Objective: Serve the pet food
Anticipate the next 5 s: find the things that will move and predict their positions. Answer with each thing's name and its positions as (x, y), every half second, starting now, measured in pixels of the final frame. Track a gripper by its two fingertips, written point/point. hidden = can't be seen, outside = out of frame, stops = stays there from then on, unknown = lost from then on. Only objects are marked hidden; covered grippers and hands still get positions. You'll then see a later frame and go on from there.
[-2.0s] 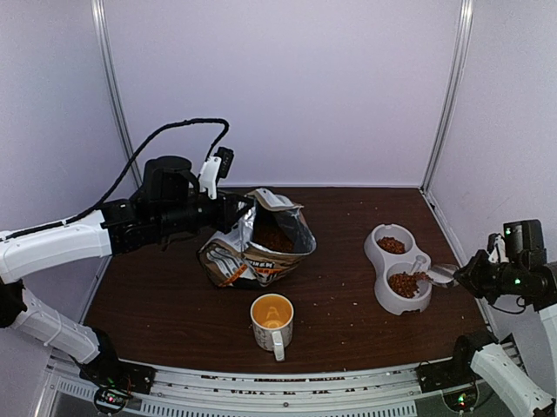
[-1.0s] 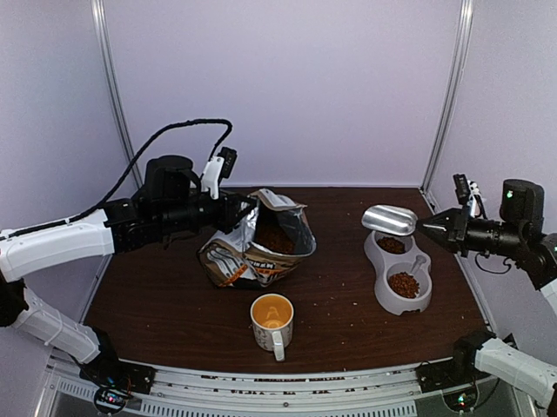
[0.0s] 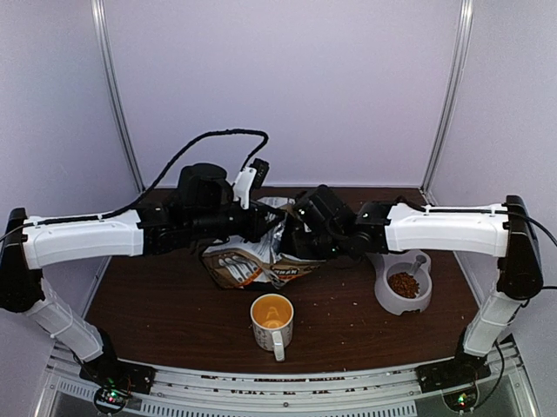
dog food bag: (263, 244) (264, 242) (262, 241) (268, 248) (277, 252) (280, 251) (280, 250) (276, 249) (278, 248) (287, 248) (277, 251)
metal scoop: hidden hidden hidden (272, 237) (278, 230) hidden hidden (309, 207) hidden hidden hidden
robot's left gripper: (281, 215)/(282, 215) (287, 215)/(288, 216) (285, 213)/(285, 213) (270, 217)/(271, 217) (274, 218)/(274, 218) (285, 207)/(285, 207) (283, 204)/(283, 204) (267, 204)/(267, 204) (284, 196)/(284, 196) (316, 223)/(317, 223) (320, 243)/(320, 243)
robot's right gripper: (299, 244)/(303, 243) (268, 238)/(270, 238) (259, 237)/(261, 238) (283, 235)/(285, 236) (299, 231)/(301, 232) (293, 217)/(296, 218) (295, 211)/(298, 211) (326, 204)/(329, 206) (331, 226)/(334, 226) (327, 251)/(330, 251) (303, 253)/(305, 253)

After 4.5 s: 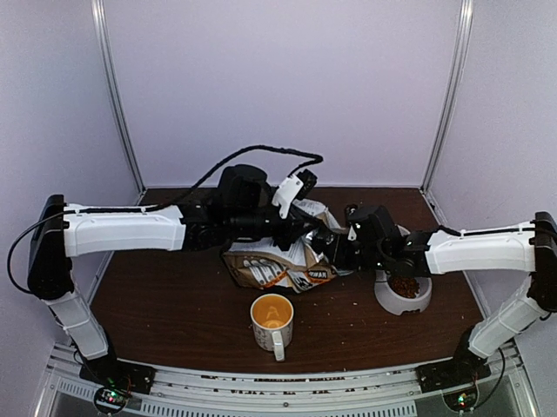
dog food bag: (287, 248) (276, 251) (278, 248) (275, 245) (273, 243) (270, 241) (266, 237) stops
metal scoop: hidden hidden hidden (303, 239) (315, 240) (329, 235) (335, 224) (365, 208) (406, 234) (411, 242) (419, 234)
robot's left gripper: (316, 223)/(317, 223) (320, 243)/(320, 243) (312, 236)/(312, 236) (298, 226)/(298, 226) (283, 221)/(284, 221) (278, 215)/(278, 215) (271, 205)/(271, 205) (271, 204)/(271, 204) (262, 204)/(263, 204) stops
robot's right gripper: (327, 251)/(330, 251) (303, 253)/(305, 253) (302, 247)/(304, 248) (321, 237)/(323, 238) (337, 242)/(338, 244) (349, 237)/(350, 239) (357, 230)/(357, 232) (380, 216)/(380, 218) (417, 239)/(417, 241) (419, 244)/(420, 247) (423, 235)/(425, 236)

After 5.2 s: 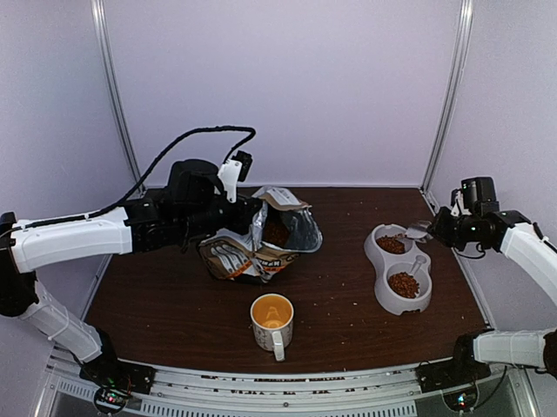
dog food bag: (262, 236) (260, 237) (258, 238) (257, 240) (256, 240) (256, 240) (254, 241) (252, 242) (251, 241) (257, 243) (266, 247)
metal scoop: (422, 230) (407, 225) (360, 229) (322, 254) (321, 264) (323, 266) (329, 265) (329, 265) (326, 266) (330, 266) (334, 264)
robot's left gripper: (259, 203)/(259, 203) (258, 203)/(258, 203) (255, 203)/(255, 203) (251, 205)/(251, 205) (250, 205)/(250, 205) (250, 204)/(250, 205) (248, 206)/(248, 206) (249, 207)/(249, 207) (248, 208)/(248, 208) (255, 197)/(255, 197) (223, 174)/(243, 206)
robot's right gripper: (428, 229)/(430, 231) (425, 225)/(428, 225) (364, 235)/(366, 235) (334, 258)/(337, 259) (332, 266)/(339, 269) (333, 275)/(352, 277) (341, 259)/(367, 259) (308, 217)/(334, 215) (296, 231)/(306, 230) (316, 209)/(316, 209) (320, 204)/(320, 204)

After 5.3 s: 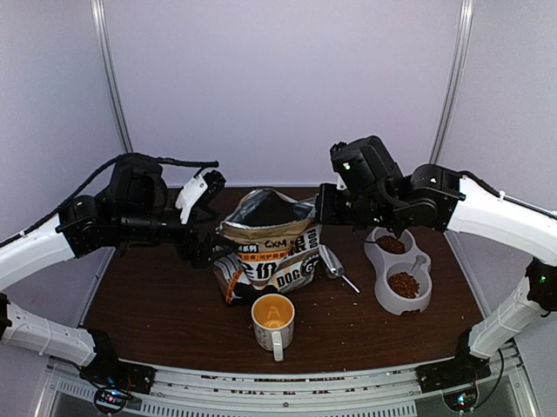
dog food bag: (266, 247) (266, 247) (267, 246) (267, 246) (267, 246) (274, 251) (276, 255) (278, 257) stops
robot's left gripper: (219, 216)/(237, 246) (228, 219)/(237, 234) (227, 224)/(228, 225) (225, 222)/(225, 223) (222, 220)/(223, 220) (222, 216)/(222, 216) (218, 203)/(226, 228) (225, 218)/(235, 247) (234, 224)/(245, 244) (238, 236)/(238, 237) (223, 204)/(233, 230)
robot's right gripper: (320, 203)/(320, 203) (320, 202)/(320, 202) (328, 182)/(357, 184) (318, 223)/(336, 217) (307, 216)/(308, 216) (324, 222)/(324, 222) (329, 211)/(345, 202) (321, 216)/(332, 200) (319, 212)/(326, 195) (323, 208)/(323, 207) (330, 216)/(336, 200)

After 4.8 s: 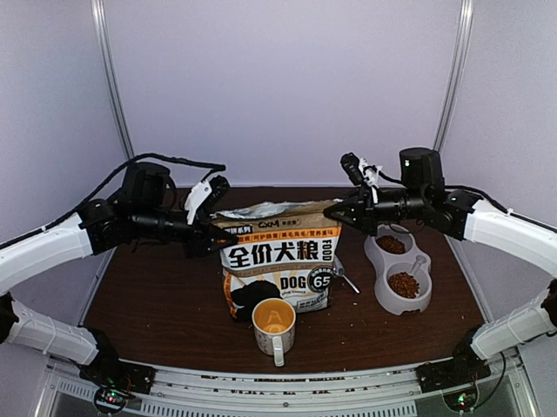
robot's left gripper: (231, 227)/(237, 240) (227, 208)/(235, 233) (228, 219)/(231, 230) (228, 222)/(229, 227) (226, 221)/(228, 226) (227, 223)/(228, 226) (228, 223)/(229, 226) (214, 204)/(219, 218) (206, 196)/(213, 213) (214, 202)/(220, 221) (233, 219)/(236, 229)
robot's right gripper: (325, 212)/(326, 208) (329, 216)/(336, 196) (299, 218)/(305, 194) (295, 216)/(297, 207) (297, 212)/(297, 211) (286, 214)/(288, 204) (279, 213)/(279, 213) (273, 216)/(275, 207) (254, 218)/(256, 206) (254, 214)/(254, 213) (252, 214)/(252, 213)

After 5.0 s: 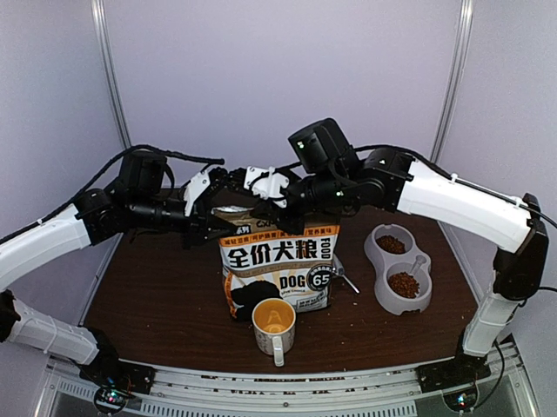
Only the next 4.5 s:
robot's left gripper: (233, 219)/(236, 229) (237, 220)/(237, 221) (231, 215)/(233, 219) (229, 217)/(229, 217) (230, 218)/(230, 219) (230, 218)/(230, 219) (230, 218)/(230, 218) (229, 218)/(230, 218) (234, 215)/(235, 222) (246, 216)/(247, 221)
robot's right gripper: (252, 214)/(252, 213) (254, 214)/(254, 213) (254, 213)/(254, 213) (251, 216)/(253, 209) (242, 220)/(244, 208) (238, 217)/(238, 216) (240, 216)/(241, 212) (251, 216)/(252, 212) stops

